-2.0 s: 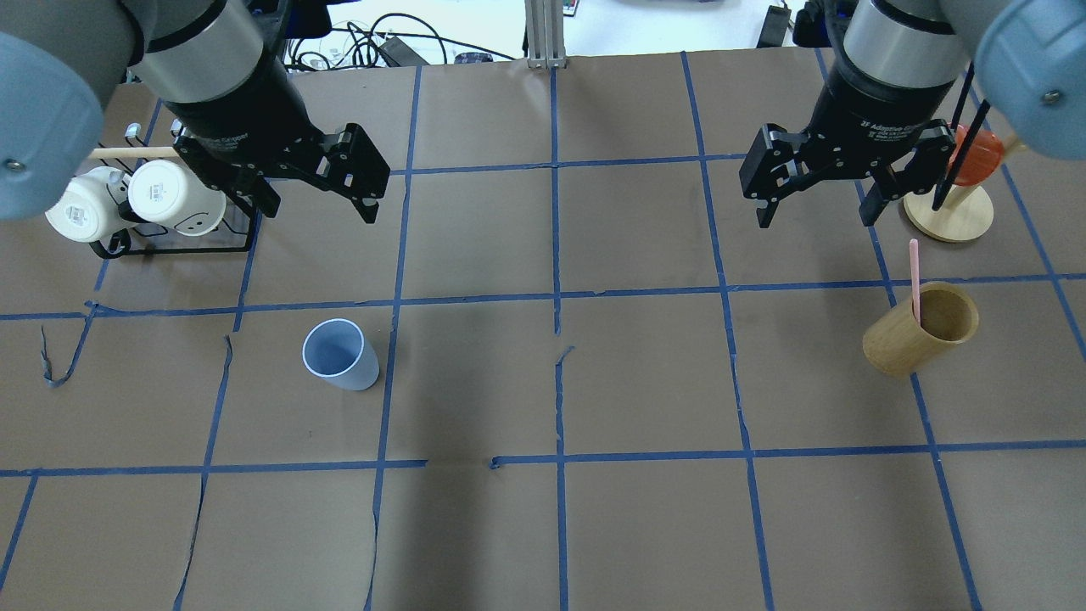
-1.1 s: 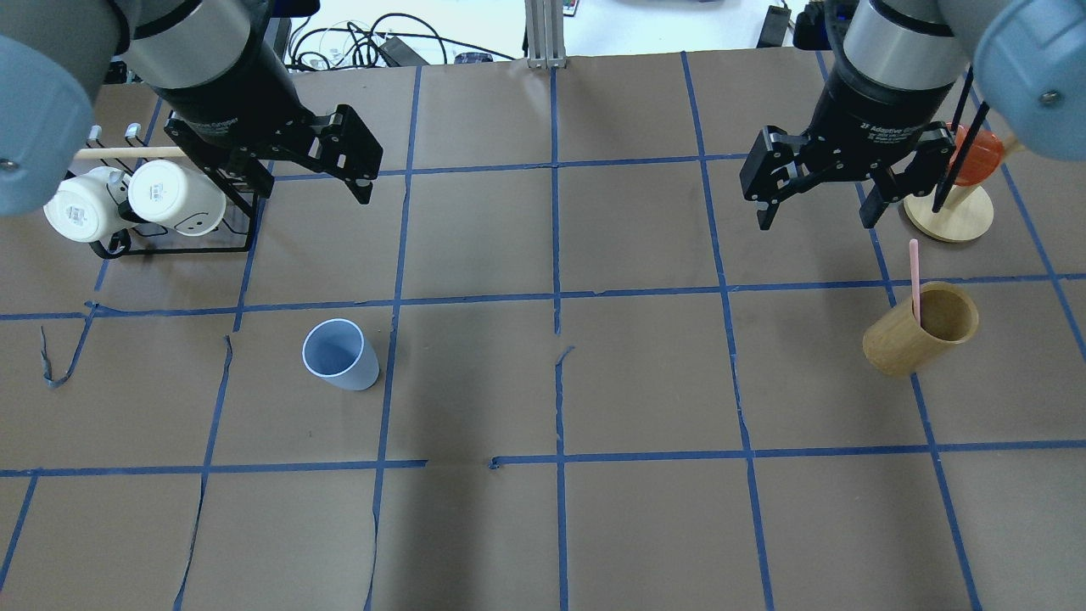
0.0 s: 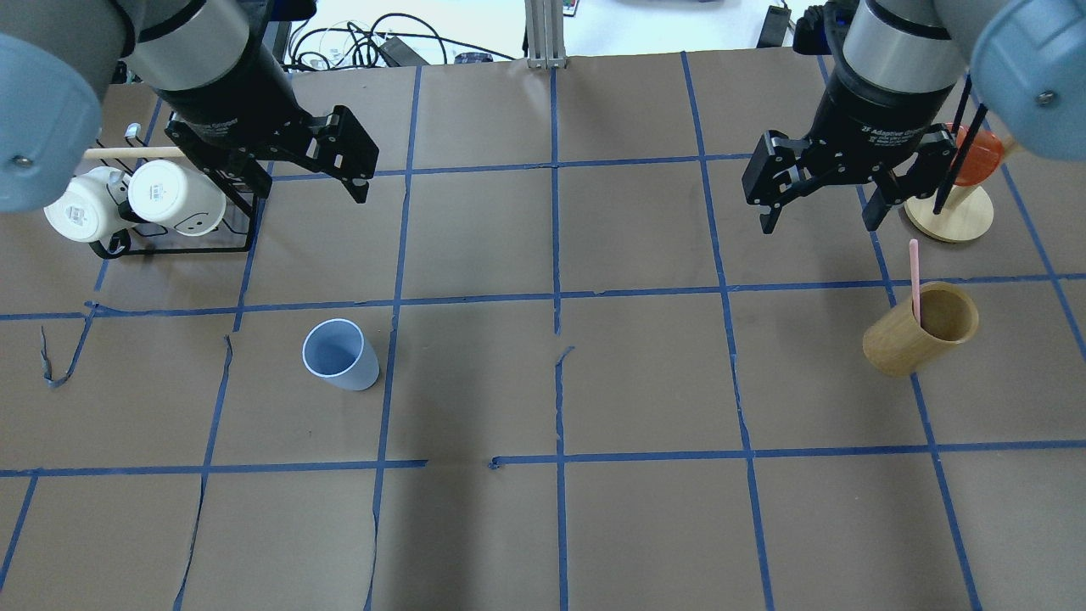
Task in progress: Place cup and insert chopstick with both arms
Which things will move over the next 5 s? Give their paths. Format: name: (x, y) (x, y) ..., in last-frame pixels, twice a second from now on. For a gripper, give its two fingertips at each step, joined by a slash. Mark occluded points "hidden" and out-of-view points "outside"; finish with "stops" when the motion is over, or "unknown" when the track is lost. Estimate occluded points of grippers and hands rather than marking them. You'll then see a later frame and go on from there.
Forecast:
light blue cup: (341, 355) (341, 355) (341, 355) (341, 355) (341, 355) (346, 338) (381, 301) (472, 273) (529, 266) (551, 271) (558, 270)
pink chopstick: (916, 299) (916, 299) (916, 299) (916, 299) (916, 299) (916, 299) (916, 299) (916, 299) (918, 300) (928, 302) (954, 291)
robot's left gripper: (274, 191)/(361, 194) (282, 212)/(366, 214) (301, 270)/(377, 272) (317, 320)/(383, 319) (337, 346)/(388, 346) (357, 329)/(361, 329) (402, 275)/(405, 275) (506, 240)/(509, 239) (556, 244)/(559, 242) (545, 250)/(582, 235) (488, 197)/(555, 170)
robot's right gripper: (770, 223)/(864, 221) (771, 229)/(865, 227) (810, 225)/(897, 204) (858, 240)/(928, 209) (869, 255)/(928, 223) (877, 271)/(931, 244) (890, 267)/(920, 252) (899, 261)/(920, 251) (907, 252)/(923, 244) (921, 250)/(928, 247) (949, 237)/(955, 234)

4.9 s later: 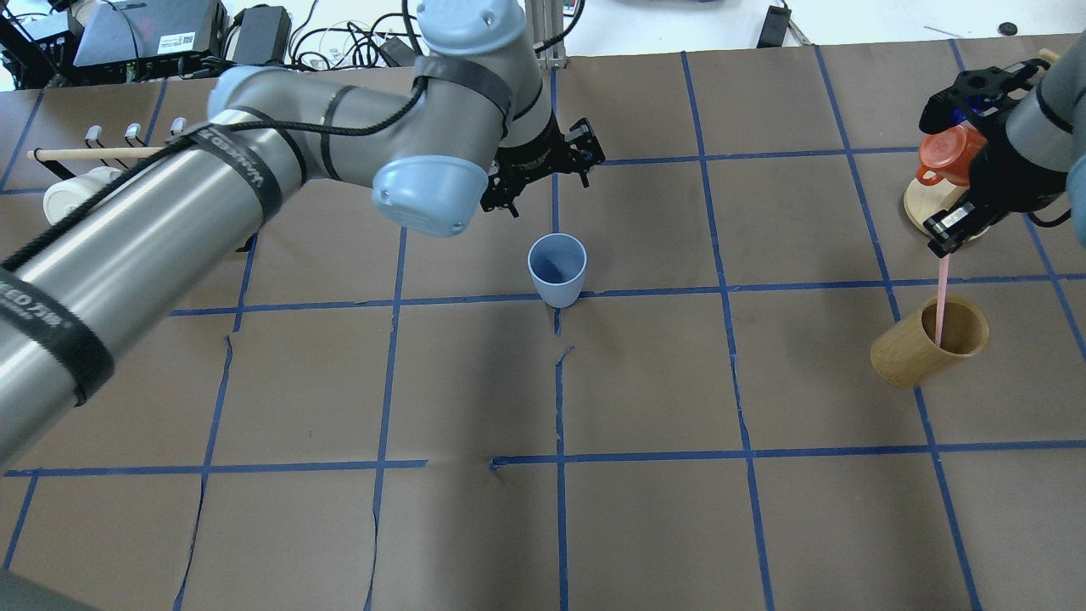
pink chopstick: (942, 304) (973, 255) (933, 185) (813, 179) (692, 173) (584, 174) (553, 217) (550, 244) (562, 278) stops
robot's left gripper: (512, 207)/(575, 179) (393, 197)/(475, 183) (269, 228)/(360, 233) (236, 236)/(330, 240) (253, 219)/(345, 219) stops
robot's right gripper: (940, 246)/(946, 243) (985, 184)/(992, 181) (951, 107)/(958, 103) (783, 50)/(790, 46) (610, 88)/(617, 84) (572, 138)/(578, 134) (546, 160)/(552, 156) (534, 187)/(557, 173) (525, 192)/(592, 160) (548, 196)/(625, 179) (650, 209)/(736, 206)

